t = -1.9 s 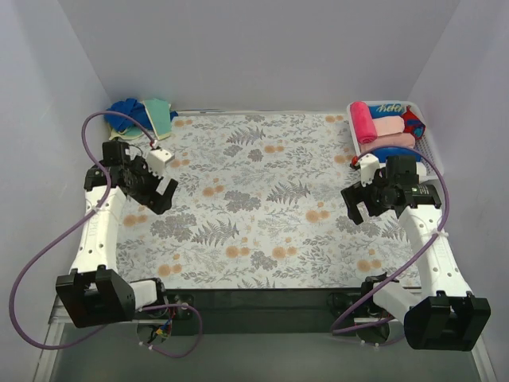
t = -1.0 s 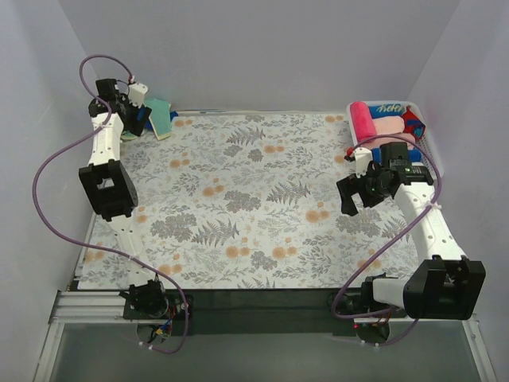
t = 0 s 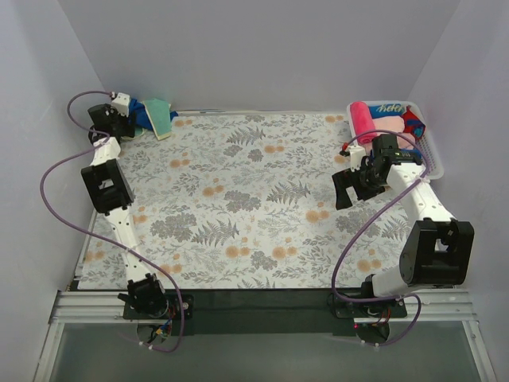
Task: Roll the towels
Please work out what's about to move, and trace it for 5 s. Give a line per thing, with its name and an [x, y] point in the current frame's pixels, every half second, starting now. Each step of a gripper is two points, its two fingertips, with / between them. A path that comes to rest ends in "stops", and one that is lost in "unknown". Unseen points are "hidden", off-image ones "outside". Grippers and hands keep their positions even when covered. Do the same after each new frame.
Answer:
blue towel: [134, 115] [117, 94] [100, 74] [84, 54] [174, 131] [221, 186] [216, 198] stops
robot's left gripper: [118, 121]/[134, 125] [119, 105]/[121, 105] [101, 72]/[103, 73] [63, 0]/[67, 1] [146, 36]/[150, 39] [201, 136]/[203, 139] [176, 170]/[180, 173] [156, 184]/[165, 190] [158, 200]/[170, 206] [160, 207]/[172, 212] [160, 208]/[172, 214]
robot's right gripper: [337, 207]/[360, 198] [337, 208]/[359, 199] [336, 207]/[358, 198] [337, 200]/[360, 190] [336, 198]/[359, 187] [333, 196]/[354, 185] [300, 200]/[308, 193] [249, 198]/[252, 193] [244, 207]/[248, 201] [242, 206]/[246, 200] [234, 203]/[238, 195]

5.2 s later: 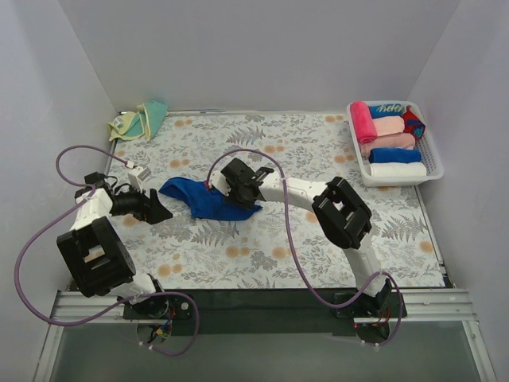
blue towel: [214, 198] [214, 198] [215, 198] [218, 197] [223, 192] [236, 182] [234, 189] [234, 189] [235, 181] [237, 171] [242, 173]
robot's left gripper: [160, 208]/[172, 214] [160, 208]/[172, 214] [172, 211]/[182, 219] [187, 208]/[196, 214] [191, 207]/[192, 207] [170, 184]/[172, 186] [172, 204]/[173, 206] [166, 200]/[167, 202] [166, 193]/[167, 195] [160, 177]/[162, 179] [143, 155]/[144, 158]
robot's right gripper: [244, 206]/[246, 200] [243, 203]/[244, 199] [243, 201]/[243, 200] [248, 174]/[249, 173] [261, 159]/[262, 158] [320, 138]/[321, 137] [326, 181]/[336, 172] [310, 170]/[321, 162] [311, 175]/[312, 175] [330, 146]/[331, 146] [355, 140]/[357, 139]

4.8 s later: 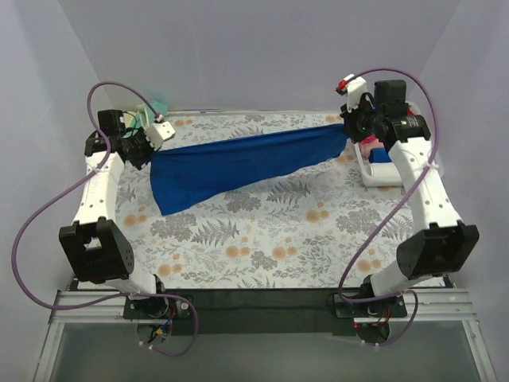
blue towel: [239, 165] [247, 186] [247, 198] [241, 197] [241, 197] [241, 197] [241, 197] [244, 202] [246, 206] [246, 206] [243, 213]
robot's left gripper: [150, 155]/[151, 157] [135, 159]/[137, 161] [160, 159]/[163, 163] [156, 159]/[166, 169] [160, 212]/[164, 217] [154, 233]/[158, 237] [153, 233]/[157, 236] [152, 232]/[155, 234] [148, 233]/[150, 235] [154, 221]/[156, 223] [149, 234]/[151, 235]
robot's right gripper: [344, 130]/[345, 129] [367, 159]/[369, 158] [337, 158]/[342, 155] [331, 165]/[345, 157] [333, 205]/[337, 202] [336, 220]/[340, 218] [334, 206]/[337, 204] [333, 209]/[336, 207] [344, 230]/[346, 228] [343, 232]/[346, 229] [340, 238]/[342, 235]

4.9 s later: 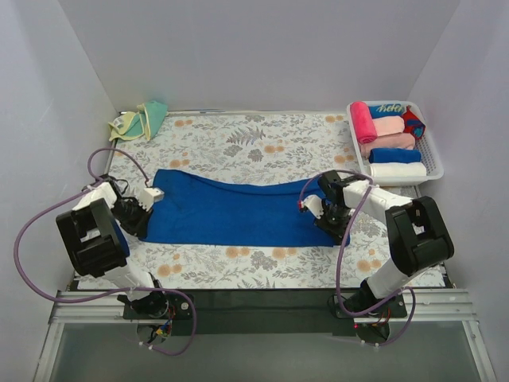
blue towel: [243, 213] [243, 213] [243, 213] [243, 213] [244, 211] [247, 205] [247, 205] [245, 201] [238, 193] stops
robot's left gripper: [145, 235]/[146, 237] [136, 204]/[141, 208] [152, 209]/[158, 214] [153, 209]/[160, 214] [153, 217]/[160, 222] [153, 216]/[160, 220] [152, 165]/[157, 167] [161, 175]/[164, 176] [155, 164]/[161, 166] [143, 166]/[150, 171] [154, 223]/[157, 225]
robot's right gripper: [337, 244]/[340, 239] [324, 176]/[330, 170] [320, 174]/[328, 168] [312, 176]/[319, 170] [310, 176]/[316, 170] [311, 168]/[321, 160] [322, 155]/[324, 153] [330, 168]/[332, 167] [325, 162]/[331, 158] [327, 174]/[334, 170] [328, 224]/[332, 221]

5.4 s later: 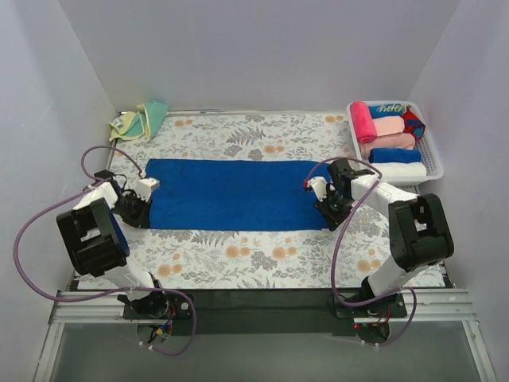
robot's left gripper: [147, 226]/[149, 227] [136, 181]/[144, 186] [131, 151]/[141, 155] [136, 153]/[147, 156] [138, 146]/[149, 150] [150, 153]/[158, 157] [151, 158]/[157, 161] [152, 161]/[153, 162] [148, 149]/[149, 150] [133, 153]/[134, 154] [134, 181]/[135, 183]
robot's right gripper: [331, 229]/[335, 224] [319, 192]/[328, 182] [324, 158]/[331, 154] [322, 165]/[329, 161] [323, 165]/[324, 164] [322, 164]/[323, 164] [322, 164]/[323, 164] [323, 164]/[324, 163] [323, 154]/[324, 154] [325, 157]/[326, 157] [329, 190]/[330, 189]

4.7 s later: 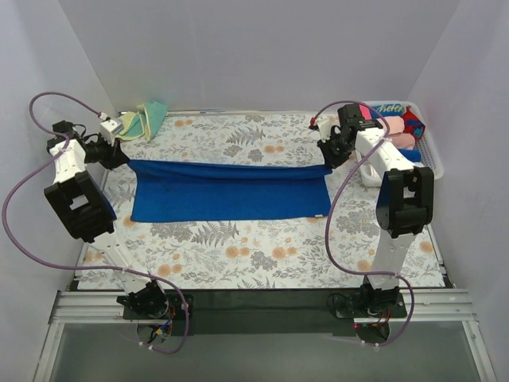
blue towel: [231, 192] [233, 198] [234, 202] [235, 205] [235, 205] [235, 205] [235, 205] [234, 203] stops
robot's left gripper: [130, 159]/[131, 160] [137, 204]/[138, 205] [128, 188]/[130, 190] [131, 202]/[132, 203] [135, 215]/[136, 217] [129, 205]/[131, 206] [127, 204]/[132, 210] [149, 201]/[152, 204] [146, 201]/[148, 202] [160, 182]/[165, 188] [161, 198]/[167, 203]
robot's right gripper: [327, 168]/[328, 167] [330, 199]/[330, 198] [330, 188]/[330, 188] [333, 205]/[334, 204] [331, 211]/[332, 210] [331, 208]/[331, 207] [328, 216]/[335, 207] [316, 199]/[319, 196] [318, 196]/[322, 193] [304, 192]/[307, 188] [312, 211]/[315, 208]

